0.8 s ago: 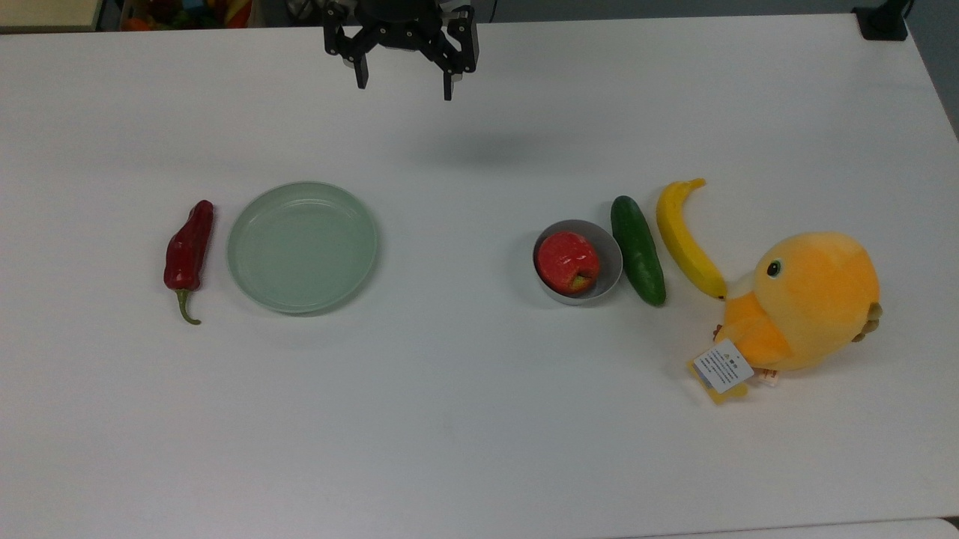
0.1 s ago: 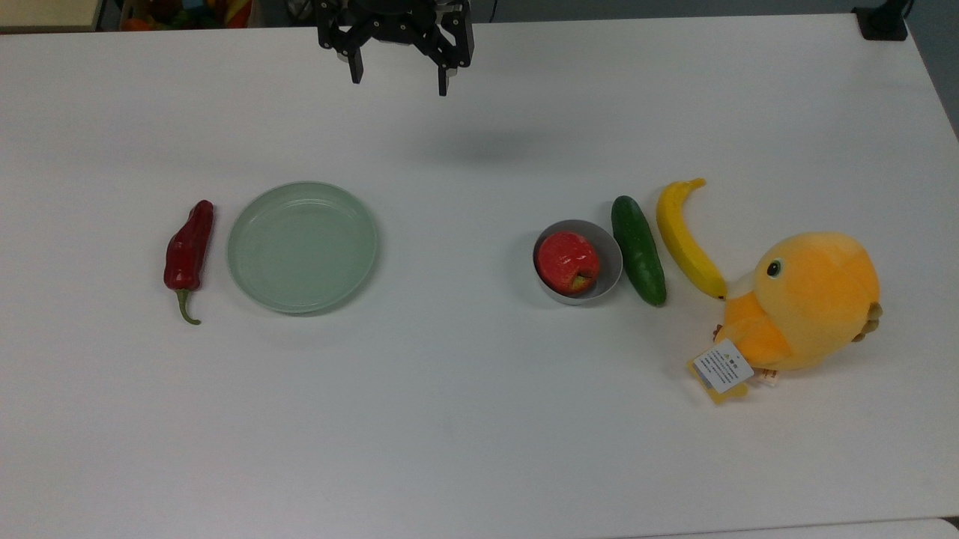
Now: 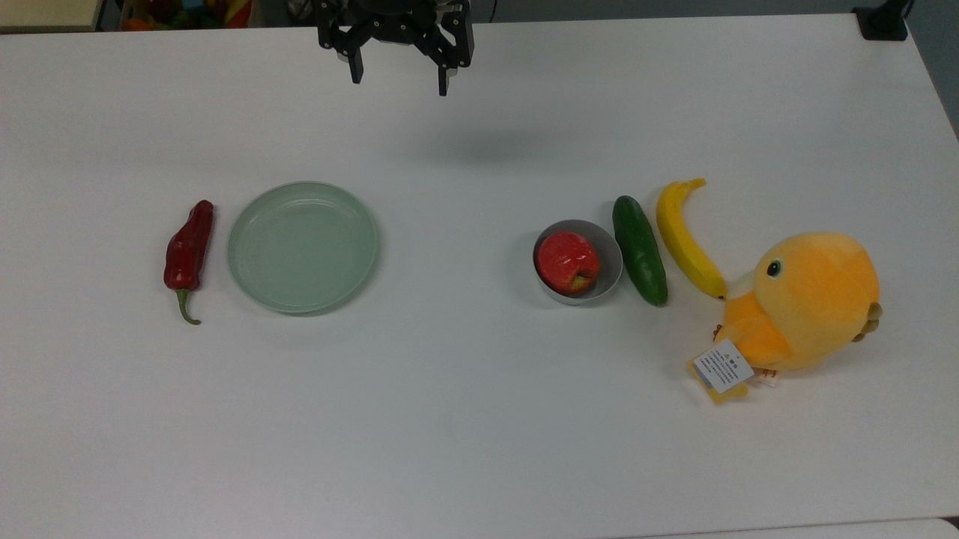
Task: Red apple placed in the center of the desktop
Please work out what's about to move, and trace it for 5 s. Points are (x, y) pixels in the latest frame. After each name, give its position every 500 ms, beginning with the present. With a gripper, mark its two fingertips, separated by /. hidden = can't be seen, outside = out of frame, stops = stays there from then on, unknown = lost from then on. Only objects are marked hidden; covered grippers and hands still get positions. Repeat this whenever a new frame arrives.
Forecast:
red apple: (568, 262) (568, 262) (568, 262) (568, 262) (568, 262) (566, 264) (565, 269) (574, 264) (573, 225) (515, 174) (455, 185)
gripper: (361, 79)/(439, 90) (368, 90)/(445, 100) (415, 141)/(491, 140) (481, 200)/(549, 185) (517, 242)/(580, 223) (529, 261)/(590, 241) (541, 271)/(586, 255) (546, 271)/(591, 255) (554, 223)/(602, 207) (479, 171)/(527, 155) (430, 183)/(476, 168)

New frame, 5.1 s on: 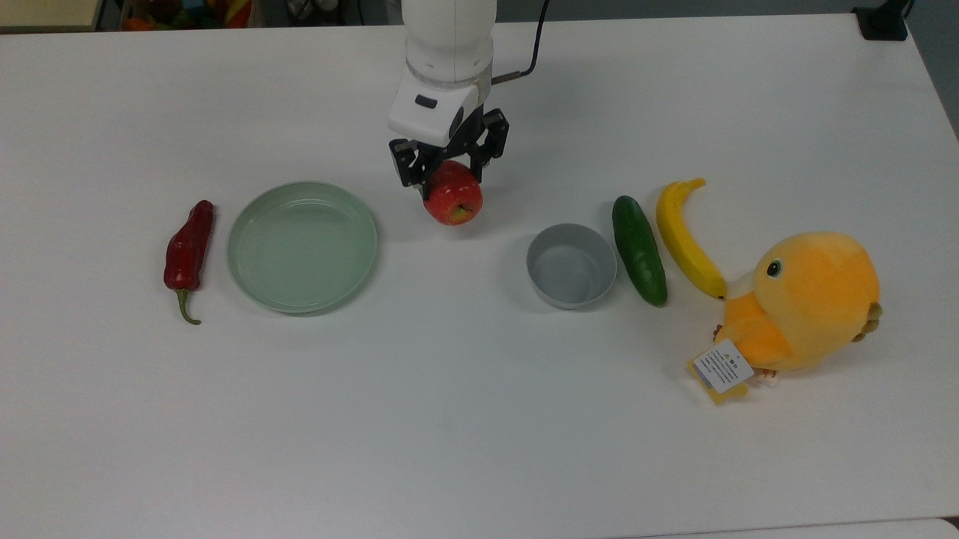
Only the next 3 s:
red apple: (453, 193) (447, 209) (446, 212) stops
gripper: (428, 192)/(474, 177) (422, 210)/(467, 196) (414, 215)/(470, 198) (407, 208)/(469, 189) (399, 141)/(472, 135) (394, 101)/(471, 101) (393, 85)/(469, 86)

